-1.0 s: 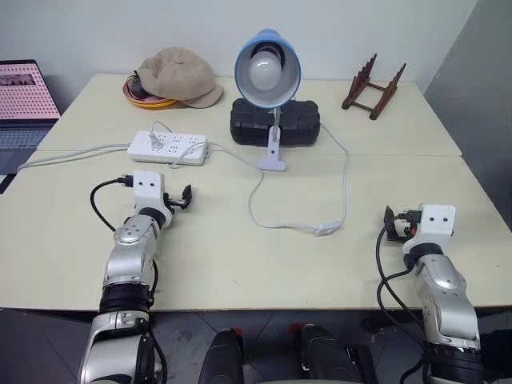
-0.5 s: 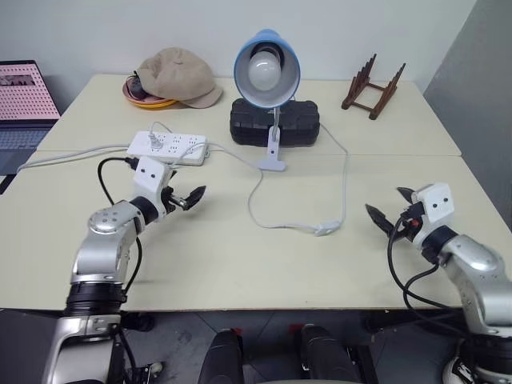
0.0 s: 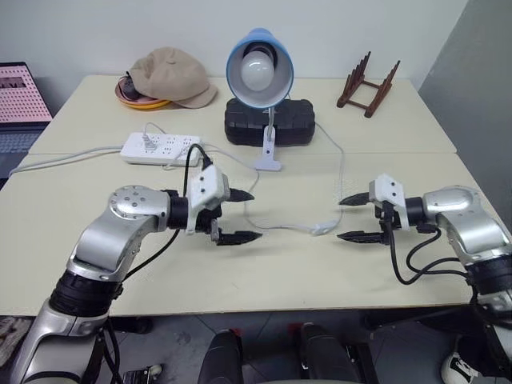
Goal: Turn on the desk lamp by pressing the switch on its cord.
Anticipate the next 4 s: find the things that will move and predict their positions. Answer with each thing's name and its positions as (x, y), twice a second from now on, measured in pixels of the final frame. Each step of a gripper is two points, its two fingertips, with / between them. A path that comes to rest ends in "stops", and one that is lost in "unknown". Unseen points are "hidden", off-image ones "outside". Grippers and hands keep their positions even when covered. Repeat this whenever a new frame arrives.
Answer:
white inline cord switch: (324, 228) (324, 228) (319, 217) (301, 208) (300, 218) (298, 220) (299, 222) (299, 214) (306, 206)
left gripper: (255, 198)/(263, 234) (258, 210)/(264, 249) (262, 212)/(273, 247) (277, 218)/(290, 242) (288, 208)/(300, 229) (292, 213)/(301, 230) (294, 217)/(299, 226) (289, 213)/(297, 234) (238, 189)/(256, 218)
right gripper: (336, 236)/(338, 203) (330, 240)/(327, 213) (324, 226)/(325, 211) (306, 220)/(310, 210) (305, 231)/(309, 219) (303, 233)/(308, 220) (304, 234)/(308, 222) (305, 226)/(309, 214) (310, 212)/(313, 203)

